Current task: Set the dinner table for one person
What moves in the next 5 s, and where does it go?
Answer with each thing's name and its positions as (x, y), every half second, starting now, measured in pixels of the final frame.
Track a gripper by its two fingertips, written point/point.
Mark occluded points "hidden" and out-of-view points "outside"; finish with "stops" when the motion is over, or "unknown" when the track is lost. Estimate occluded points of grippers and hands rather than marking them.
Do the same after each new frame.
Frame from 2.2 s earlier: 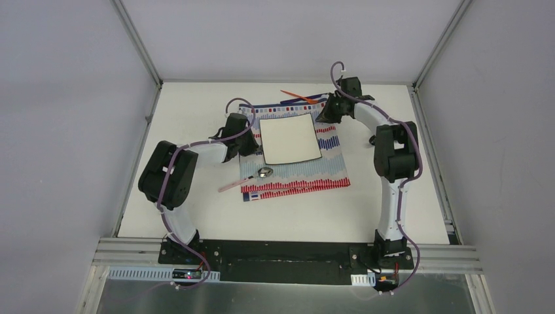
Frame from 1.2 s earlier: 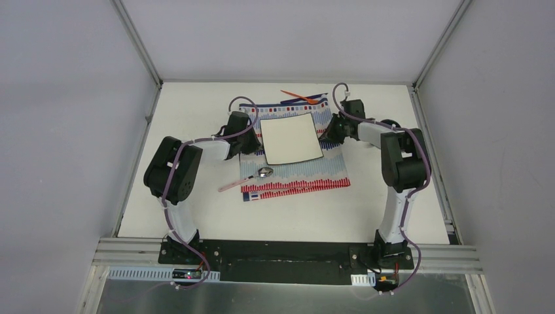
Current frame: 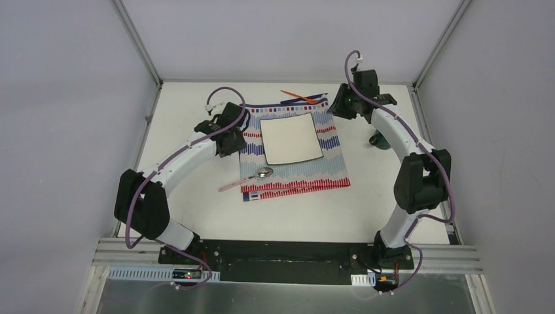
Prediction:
orange plastic fork: (301, 97) (301, 97) (301, 97) (301, 97) (301, 97) (302, 96) (303, 95) (301, 95) (301, 94) (301, 76) (292, 96)
robot's left gripper: (235, 150)/(240, 149) (240, 136)/(246, 136) (237, 140)/(243, 139) (239, 129)/(245, 129) (238, 128)/(244, 128) (238, 128)/(245, 128) (238, 130)/(244, 130) (237, 132)/(244, 132) (237, 133)/(243, 133) (236, 133)/(242, 133) (234, 130)/(240, 130)
robot's right gripper: (329, 112)/(333, 113) (315, 99)/(320, 101) (312, 113)/(321, 115) (314, 100)/(321, 104) (311, 99)/(317, 103) (314, 104)/(320, 108) (314, 105)/(318, 107) (314, 106)/(314, 106) (314, 106)/(314, 106) (317, 86)/(317, 86) (308, 101)/(308, 101)

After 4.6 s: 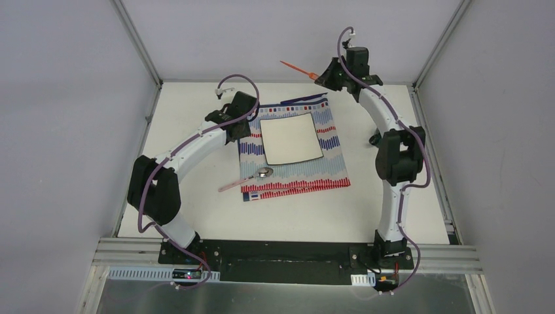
orange plastic fork: (301, 71) (289, 106) (283, 150) (273, 175) (264, 168) (257, 159) (251, 152) (248, 142) (251, 146) stops
robot's left gripper: (236, 133)/(242, 133) (233, 128)/(239, 128) (233, 124)/(240, 123) (232, 128)/(238, 128) (230, 131)/(237, 131) (229, 139)/(236, 138) (228, 142)/(234, 142) stops
robot's right gripper: (316, 82)/(316, 82) (309, 109)/(309, 109) (303, 148)/(303, 148) (293, 169)/(293, 169) (281, 151)/(281, 151) (268, 143)/(268, 143) (255, 131)/(255, 131) (255, 125)/(255, 125) (250, 126)/(258, 126) (256, 118)/(265, 118) (261, 168)/(270, 168)

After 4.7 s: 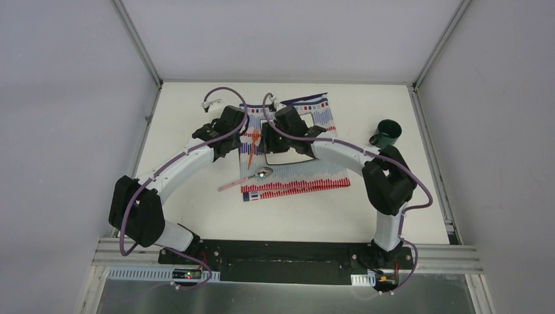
metal spoon with pink handle: (249, 179) (249, 179) (249, 179) (249, 179) (244, 175) (239, 168) (238, 164) stops
robot's left gripper: (227, 144)/(232, 144) (226, 145)/(231, 145) (226, 145)/(231, 145) (225, 146)/(231, 146) (225, 147)/(230, 147) (224, 148)/(230, 148) (221, 146)/(227, 145) (216, 127)/(223, 126) (214, 127)/(220, 126) (209, 117)/(216, 116) (176, 87)/(185, 85)
robot's right gripper: (259, 149)/(268, 148) (260, 170)/(268, 170) (251, 185)/(259, 185) (248, 180)/(257, 180) (240, 174)/(249, 174) (231, 168)/(241, 168) (232, 165)/(242, 164) (244, 161)/(255, 156) (244, 148)/(252, 139) (249, 164)/(255, 155) (243, 163)/(249, 154)

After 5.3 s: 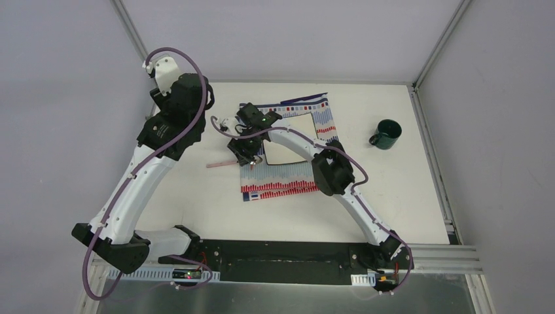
metal spoon with pink handle: (238, 162) (238, 162) (239, 162) (240, 163) (242, 166) (244, 170) (270, 146) (311, 134) (328, 137) (333, 156) (336, 175)
robot's left gripper: (179, 98)/(188, 97) (180, 101)/(189, 99) (180, 103)/(189, 101) (177, 103)/(186, 101) (178, 105)/(187, 104) (176, 107)/(184, 104) (176, 107)/(184, 104) (188, 107)/(195, 105) (204, 105)/(211, 104) (220, 105)/(224, 105) (241, 107)/(245, 107)
robot's right gripper: (242, 165)/(247, 155) (243, 156)/(243, 156) (241, 157)/(241, 157) (244, 163)/(244, 163) (242, 169)/(242, 169) (246, 170)/(246, 170) (254, 142)/(254, 142) (309, 133)/(309, 133) (329, 136)/(329, 136) (330, 162)/(330, 162) (334, 174)/(334, 174)

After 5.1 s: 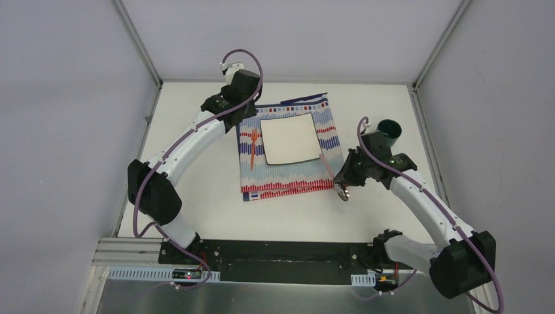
metal spoon with pink handle: (336, 180) (330, 180) (331, 156) (320, 137) (303, 129) (296, 132) (292, 135) stops
robot's left gripper: (245, 108)/(249, 109) (246, 109)/(250, 109) (246, 109)/(249, 109) (241, 110)/(245, 110) (236, 112)/(240, 112) (231, 114)/(236, 114) stops
robot's right gripper: (335, 180)/(335, 180) (330, 181)/(330, 181) (331, 156)/(331, 156) (322, 139)/(322, 139) (302, 129)/(302, 129) (290, 134)/(290, 134) (297, 122)/(304, 123) (307, 125)/(307, 125) (290, 126)/(290, 126) (284, 120)/(284, 120) (282, 125)/(282, 125)

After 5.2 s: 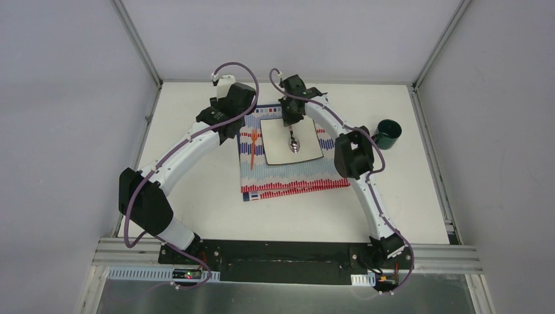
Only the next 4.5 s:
metal spoon with pink handle: (291, 135) (303, 134) (315, 135) (316, 137) (317, 138) (317, 138) (317, 138) (315, 136) (307, 132) (304, 130)
robot's left gripper: (229, 118)/(234, 118) (232, 120)/(236, 120) (236, 121)/(240, 121) (240, 121)/(244, 121) (242, 121)/(245, 122) (242, 121)/(246, 122) (245, 122)/(249, 123) (247, 124)/(250, 124) (242, 127)/(246, 128) (241, 126)/(245, 127)
robot's right gripper: (287, 125)/(287, 125) (301, 125)/(301, 125) (315, 133)/(315, 133) (319, 138)/(319, 138) (322, 115)/(326, 113) (328, 135)/(328, 135) (323, 145)/(323, 145) (316, 145)/(316, 145) (301, 133)/(301, 133) (305, 124)/(310, 123)

